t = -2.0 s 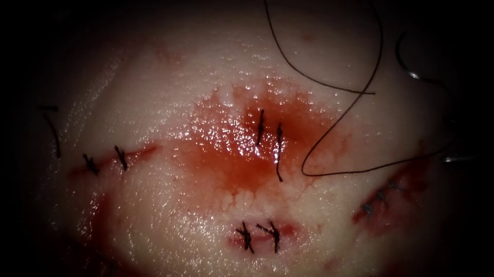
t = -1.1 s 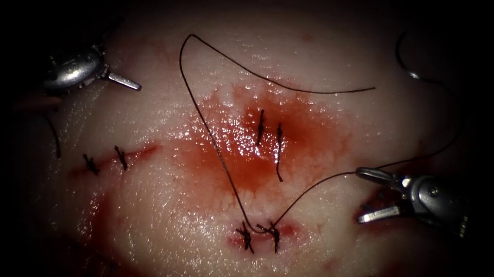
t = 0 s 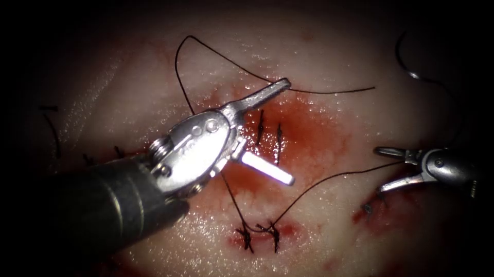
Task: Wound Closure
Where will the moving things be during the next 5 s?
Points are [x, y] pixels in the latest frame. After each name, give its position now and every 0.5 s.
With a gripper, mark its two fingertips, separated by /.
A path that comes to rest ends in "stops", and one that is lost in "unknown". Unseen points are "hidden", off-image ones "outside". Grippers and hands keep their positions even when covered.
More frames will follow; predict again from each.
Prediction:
long black suture thread: [299, 137] [293, 140] [289, 141] [286, 142] stops
left gripper: [289, 82]/[293, 182] [291, 114]/[307, 170] [291, 132]/[302, 172] [291, 146]/[292, 178] [292, 160]/[281, 184] [290, 159]/[282, 175] [287, 155]/[284, 161] stops
right gripper: [375, 150]/[380, 189] [369, 150]/[372, 191] [368, 148]/[370, 188] [367, 144]/[369, 185] [367, 141]/[368, 181] [344, 137]/[347, 175] [315, 132]/[320, 167] [283, 134]/[289, 165] [264, 133]/[270, 162] [253, 133]/[263, 160] [246, 134]/[258, 160]

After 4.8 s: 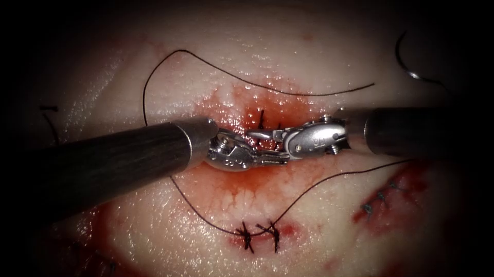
short black suture piece: [278, 159] [276, 159] [277, 160] [278, 162] [253, 147] [192, 108] [130, 69] [116, 57] [130, 68] [125, 81] [120, 87]
left gripper: [289, 156]/[288, 162] [286, 157]/[285, 162] [288, 158]/[287, 163] [289, 160]/[288, 165] [264, 146]/[263, 151] [201, 106]/[201, 111] [138, 66]/[140, 72] [124, 52]/[126, 58] [142, 64]/[149, 78] [130, 80]/[144, 109] [126, 85]/[141, 117]
right gripper: [247, 133]/[259, 159] [245, 135]/[256, 160] [242, 135]/[254, 159] [242, 135]/[252, 154] [256, 136]/[260, 151] [282, 131]/[282, 155] [308, 126]/[305, 159] [312, 127]/[307, 161] [309, 129]/[304, 163] stops

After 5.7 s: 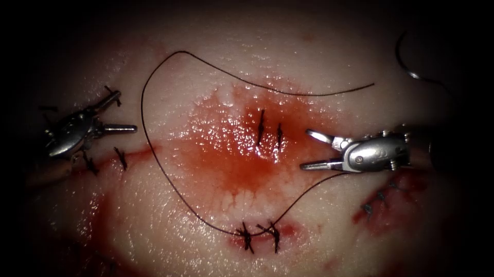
short black suture piece: [113, 95] [137, 80] [132, 102] [112, 118] [103, 137] [94, 155] hidden hidden hidden hidden [95, 171]
left gripper: [120, 92]/[137, 129] [142, 77]/[156, 109] [137, 102]/[147, 135] [117, 119]/[129, 152] [109, 137]/[121, 172] [100, 156]/[113, 192] [113, 148]/[128, 189] [133, 133]/[149, 180] [152, 119]/[170, 170] [173, 106]/[185, 159] [195, 93]/[198, 147]
right gripper: [306, 132]/[300, 167] [303, 134]/[296, 169] [299, 137]/[293, 172] [299, 137]/[293, 172] [299, 138]/[293, 173] [298, 138]/[292, 174] [298, 137]/[293, 174] [299, 136]/[294, 174] [299, 135]/[295, 173] [318, 128]/[316, 167] [341, 120]/[341, 160]

